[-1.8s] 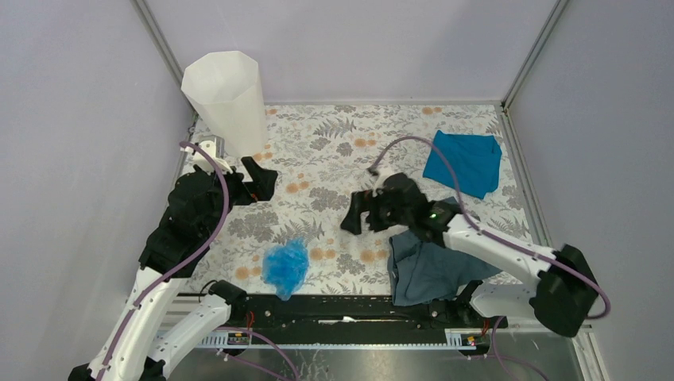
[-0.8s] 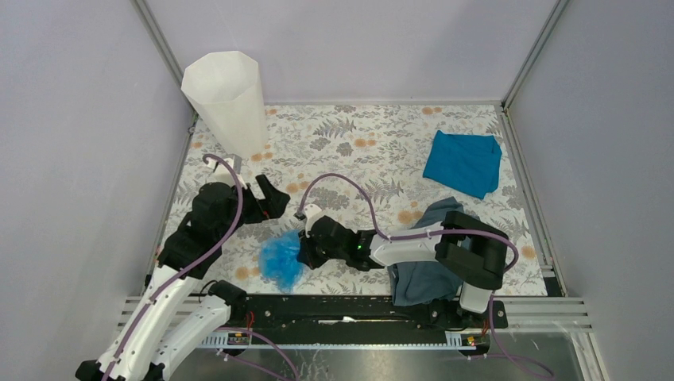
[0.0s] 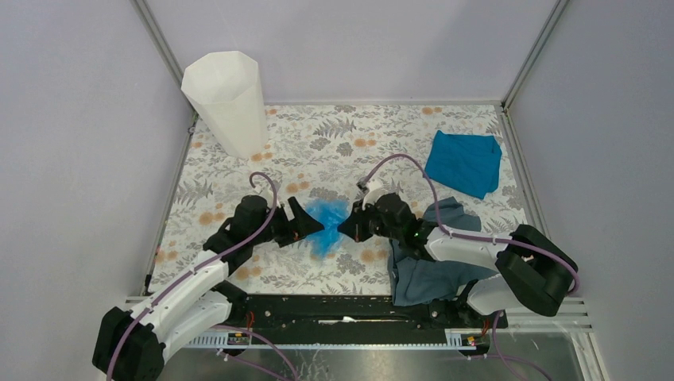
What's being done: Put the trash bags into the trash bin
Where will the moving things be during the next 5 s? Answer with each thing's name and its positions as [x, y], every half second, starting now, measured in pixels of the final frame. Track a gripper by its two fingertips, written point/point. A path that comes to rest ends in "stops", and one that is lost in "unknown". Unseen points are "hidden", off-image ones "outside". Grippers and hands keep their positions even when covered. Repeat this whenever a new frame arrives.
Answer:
blue plastic trash bag: [327, 224] [334, 218] [332, 222] [339, 217] stops
robot's left gripper: [307, 235]/[323, 226] [324, 243]/[334, 240] [328, 227]/[328, 227] [336, 219]/[336, 219] [342, 228]/[342, 228] [346, 219]/[346, 219] [343, 219]/[343, 219] [313, 219]/[333, 218] [328, 233]/[336, 230] [305, 213]/[305, 213] [307, 211]/[307, 211]
robot's right gripper: [339, 227]/[339, 227] [345, 226]/[345, 226] [356, 218]/[366, 215] [360, 233]/[377, 223] [352, 232]/[369, 218] [352, 234]/[373, 217] [356, 220]/[356, 220] [358, 213]/[358, 213] [356, 213]/[356, 213] [387, 216]/[388, 215] [366, 231]/[390, 221]

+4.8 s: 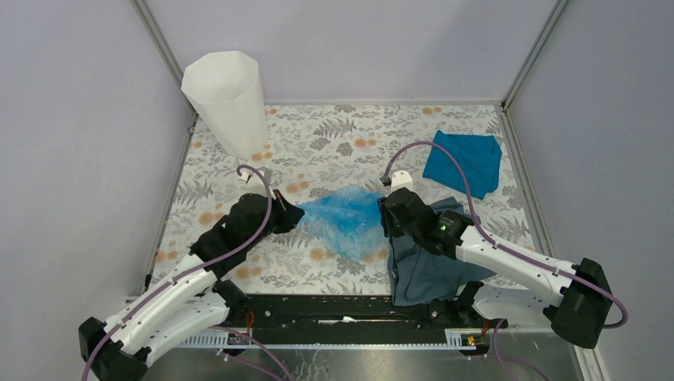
blue plastic trash bag: [345, 220] [339, 221] [340, 224] [343, 210] [339, 170] [335, 159] [336, 162] [341, 148] [340, 99] [341, 206] [350, 211]
robot's left gripper: [303, 211]/[303, 211] [311, 212]/[311, 212] [313, 210]/[316, 210] [307, 235]/[330, 231] [308, 206]/[308, 206] [264, 105]/[264, 105] [310, 148]/[310, 148] [307, 212]/[307, 212] [296, 143]/[296, 143] [289, 206]/[289, 206] [274, 204]/[300, 203]
robot's right gripper: [382, 221]/[393, 218] [354, 237]/[377, 220] [350, 214]/[350, 214] [365, 205]/[365, 205] [381, 197]/[381, 197] [390, 117]/[390, 117] [364, 155]/[364, 155] [368, 201]/[368, 201] [382, 139]/[382, 139] [384, 178]/[384, 178] [392, 173]/[392, 173]

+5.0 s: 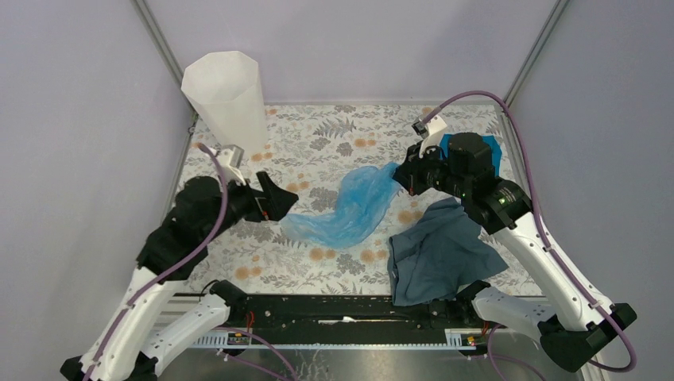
blue plastic trash bag: [351, 212] [344, 216] [344, 217] [343, 218] [345, 220] [349, 208] [338, 184] [339, 192] [338, 196] [331, 157] [336, 149]
robot's left gripper: [271, 195]/[298, 196] [344, 214]/[369, 229] [337, 205]/[361, 214] [348, 201]/[348, 201] [350, 189]/[350, 189] [314, 169]/[314, 169] [316, 182]/[316, 182] [320, 188]/[320, 188] [314, 185]/[314, 185] [323, 60]/[323, 60] [301, 201]/[301, 201]
robot's right gripper: [391, 173]/[391, 173] [385, 176]/[385, 176] [384, 175]/[384, 175] [376, 183]/[396, 175] [366, 213]/[391, 220] [373, 185]/[400, 185] [372, 213]/[397, 211] [361, 194]/[380, 199] [364, 181]/[364, 181] [391, 43]/[391, 43] [380, 184]/[380, 184]

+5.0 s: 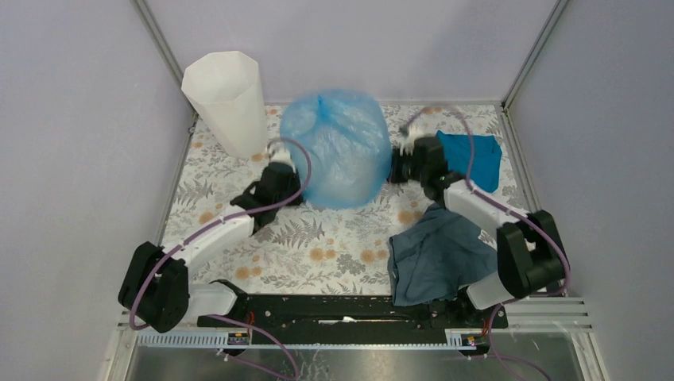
blue plastic trash bag: [336, 148] [341, 161] [333, 161] [356, 197] [364, 203] [364, 206] [364, 203] [374, 201] [374, 201] [374, 201] [383, 194]
white faceted trash bin: [227, 103] [227, 103] [227, 103] [227, 103] [227, 103] [227, 103] [227, 103] [227, 103] [227, 103] [229, 105] [243, 125]
robot's left gripper: [303, 191]/[303, 191] [299, 151]/[299, 151] [351, 181]/[351, 181] [350, 161]/[350, 161] [348, 165]/[348, 165] [353, 168]/[353, 168] [324, 161]/[350, 160] [249, 71]/[286, 66] [239, 74]/[270, 72] [254, 85]/[261, 85] [291, 109]/[291, 109]
robot's right gripper: [378, 171]/[378, 171] [382, 134]/[382, 134] [368, 169]/[369, 169] [358, 163]/[360, 162] [352, 170]/[358, 168] [340, 187]/[358, 180] [367, 177]/[367, 177] [378, 178]/[378, 178] [380, 177]/[380, 177] [378, 178]/[378, 178] [387, 171]/[387, 171]

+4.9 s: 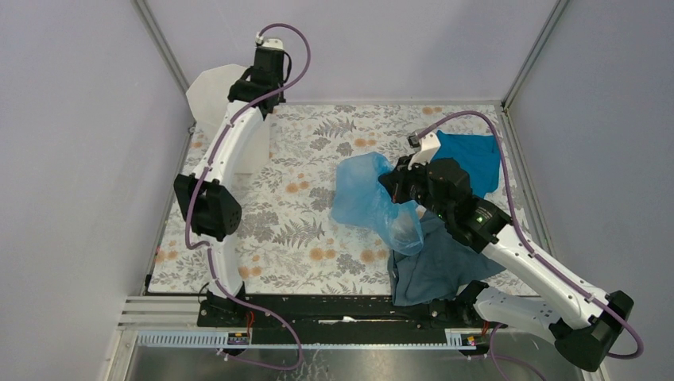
blue plastic trash bag: [375, 200] [420, 165] [445, 154] [410, 138] [325, 134] [318, 135] [321, 148] [327, 155] [324, 156] [326, 159] [350, 168]
white faceted trash bin: [232, 117] [291, 163] [308, 178] [309, 178] [309, 178] [309, 178] [309, 178] [309, 178] [309, 178] [309, 178] [352, 186]
robot's left gripper: [270, 95]/[270, 95] [335, 149]/[335, 149] [342, 174]/[359, 182] [286, 160]/[315, 178] [242, 170]/[270, 188] [238, 154]/[271, 164] [268, 148]/[301, 152] [303, 175]/[332, 182] [258, 154]/[294, 159] [261, 172]/[286, 172] [304, 188]/[320, 186]
robot's right gripper: [380, 177]/[380, 177] [427, 146]/[427, 146] [458, 127]/[458, 127] [405, 95]/[405, 95] [332, 97]/[332, 97] [362, 102]/[362, 102] [335, 113]/[335, 113] [322, 131]/[322, 131] [338, 126]/[338, 126] [339, 135]/[339, 135] [340, 133]/[340, 133]

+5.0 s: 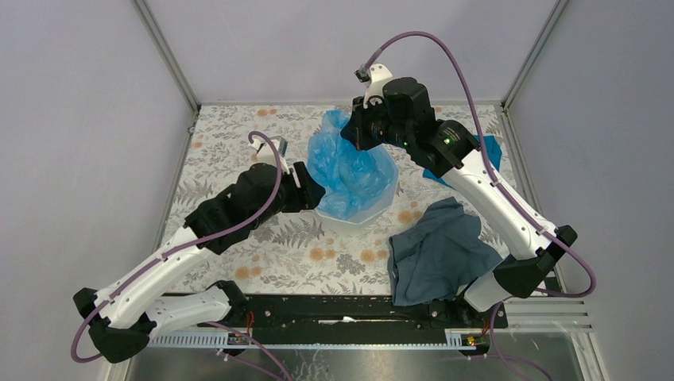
blue plastic trash bag: [351, 168] [355, 164] [362, 172] [364, 173] [357, 163] [351, 163] [355, 161] [354, 166] [347, 165] [341, 169] [340, 168]
robot's left gripper: [304, 190]/[323, 189] [283, 171]/[311, 172] [331, 131]/[341, 132] [341, 158]/[353, 160] [292, 136]/[318, 139] [288, 148]/[320, 154] [333, 158]/[356, 165] [343, 167]/[343, 167] [320, 175]/[320, 175] [312, 193]/[312, 193] [293, 192]/[311, 193]
robot's right gripper: [343, 132]/[343, 132] [355, 142]/[355, 142] [359, 152]/[359, 152] [359, 142]/[359, 142] [351, 135]/[351, 135] [337, 131]/[337, 131] [340, 124]/[340, 124] [336, 134]/[349, 132] [356, 142]/[389, 136] [344, 174]/[357, 174] [366, 168]/[366, 168]

